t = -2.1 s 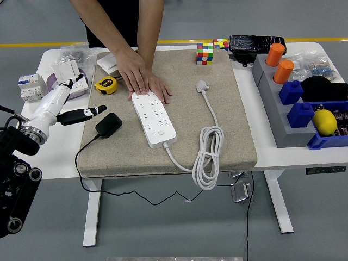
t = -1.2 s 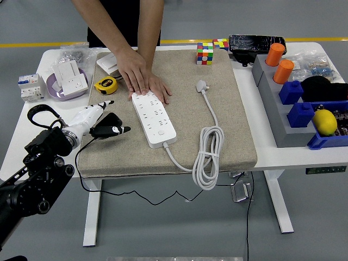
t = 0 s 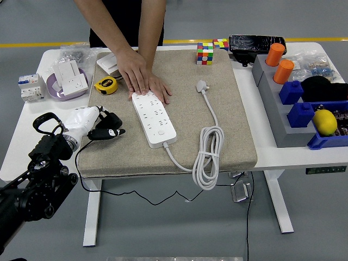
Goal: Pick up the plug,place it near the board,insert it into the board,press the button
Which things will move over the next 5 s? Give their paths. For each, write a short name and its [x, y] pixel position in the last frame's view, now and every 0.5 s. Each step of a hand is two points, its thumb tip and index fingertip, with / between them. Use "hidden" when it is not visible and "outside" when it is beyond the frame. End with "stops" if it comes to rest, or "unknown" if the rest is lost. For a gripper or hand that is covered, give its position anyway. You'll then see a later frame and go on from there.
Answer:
black power adapter plug: [109, 125] [110, 126] [108, 124] [110, 124] [112, 123] [112, 123] [112, 123] [113, 123] [113, 122] [118, 116] [131, 107]
white and black robot hand: [125, 131]/[109, 114] [120, 133]/[105, 119] [117, 131]/[103, 118] [118, 130]/[105, 117] [120, 129]/[108, 116] [122, 129]/[111, 112] [125, 129]/[115, 107] [124, 129]/[112, 113] [123, 127]/[112, 112] [128, 123]/[119, 106] [140, 116]/[135, 97]

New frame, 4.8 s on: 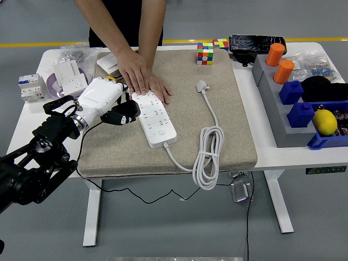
black power adapter plug: [126, 110] [140, 102] [141, 102] [139, 109] [137, 113] [137, 113] [138, 114] stops
white and black robot hand: [135, 119]/[128, 100] [148, 111]/[144, 91] [149, 110]/[143, 92] [147, 116]/[139, 99] [145, 119]/[138, 102] [146, 119]/[138, 102] [146, 120]/[139, 103] [145, 121]/[138, 105] [146, 122]/[138, 105] [146, 121]/[138, 103] [147, 115]/[140, 96]

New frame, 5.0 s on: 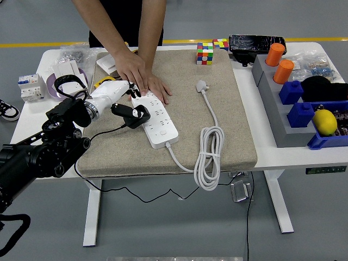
white and black robot hand: [147, 115]/[140, 96] [136, 73]/[128, 66] [131, 110]/[132, 97] [139, 119]/[136, 108] [153, 119]/[144, 108] [161, 122]/[152, 109] [167, 126]/[158, 111] [170, 126]/[161, 109] [173, 117]/[164, 96] [160, 127]/[159, 102] [149, 134]/[158, 118]

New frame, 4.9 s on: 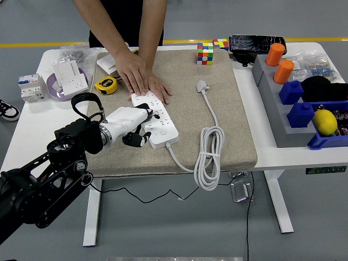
white and black robot hand: [150, 134]/[159, 117] [146, 136]/[156, 120] [138, 140]/[148, 124] [135, 147]/[145, 132] [137, 142]/[145, 130] [156, 138]/[165, 122] [159, 145]/[167, 130] [156, 147]/[165, 132] stops

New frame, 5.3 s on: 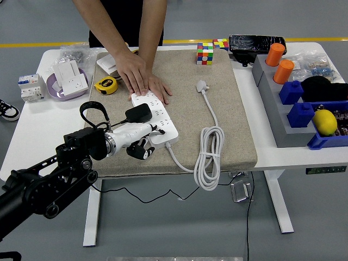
white and black robot hand: [153, 148]/[164, 133] [156, 125]/[166, 111] [152, 76]/[155, 64] [151, 69]/[143, 47] [163, 112]/[163, 81] [156, 131]/[166, 110] [153, 142]/[163, 123] [152, 147]/[163, 129] [152, 148]/[163, 130] [153, 150]/[163, 132] [153, 151]/[164, 133]

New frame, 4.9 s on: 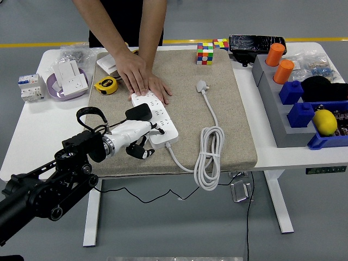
white and black robot hand: [153, 151]/[164, 133] [153, 152]/[164, 134] [153, 144]/[163, 125] [148, 95]/[151, 74] [139, 79]/[132, 62] [141, 98]/[130, 81] [148, 118]/[138, 100] [150, 120]/[140, 93] [148, 122]/[138, 93] [146, 125]/[137, 102] [144, 124]/[134, 106]

